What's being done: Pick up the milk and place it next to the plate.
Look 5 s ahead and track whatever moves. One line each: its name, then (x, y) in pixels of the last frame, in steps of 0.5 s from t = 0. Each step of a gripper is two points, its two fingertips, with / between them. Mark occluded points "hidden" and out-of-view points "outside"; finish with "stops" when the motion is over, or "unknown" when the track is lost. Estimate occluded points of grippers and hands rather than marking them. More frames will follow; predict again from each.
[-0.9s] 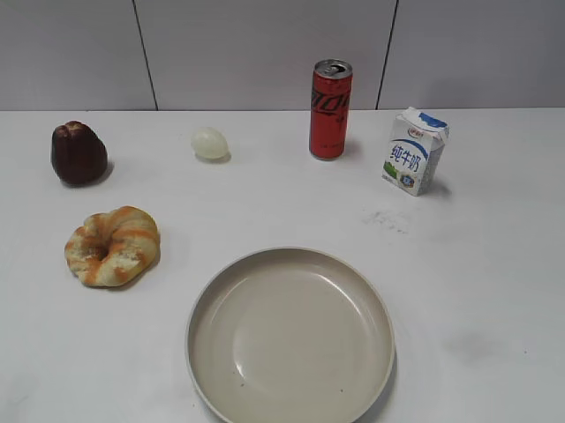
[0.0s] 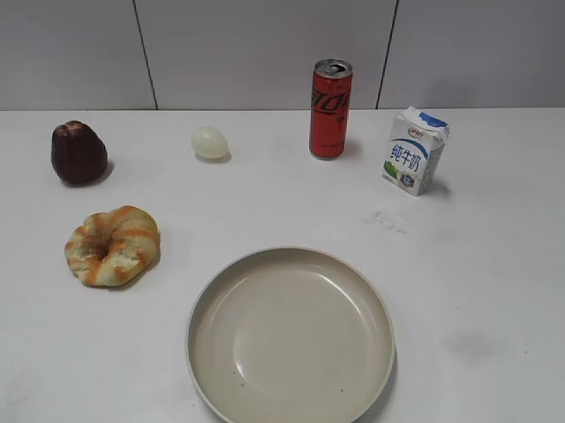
white and blue milk carton: (415, 152) (415, 152) (415, 152) (415, 152) (416, 152) (413, 120) (331, 123) (311, 179) (316, 208) stops
robot's right gripper: outside outside (468, 83)/(509, 65) (417, 128)/(448, 110) (421, 148)/(443, 136) (419, 130)/(431, 123) (334, 124)/(342, 110) (316, 187)/(320, 170) (310, 200)/(314, 173) (323, 122)/(350, 96) (515, 65)/(561, 58)

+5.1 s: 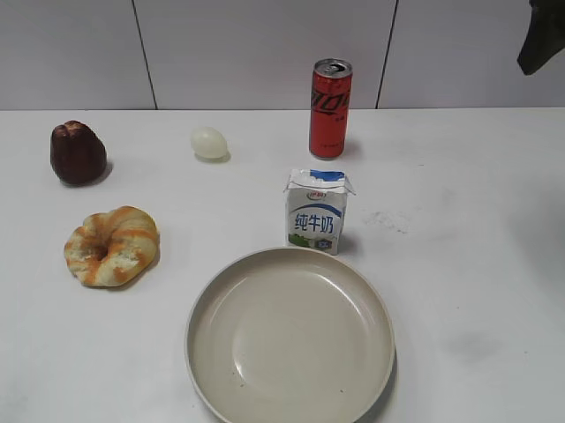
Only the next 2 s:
robot's right gripper: (526, 62)/outside outside outside outside outside

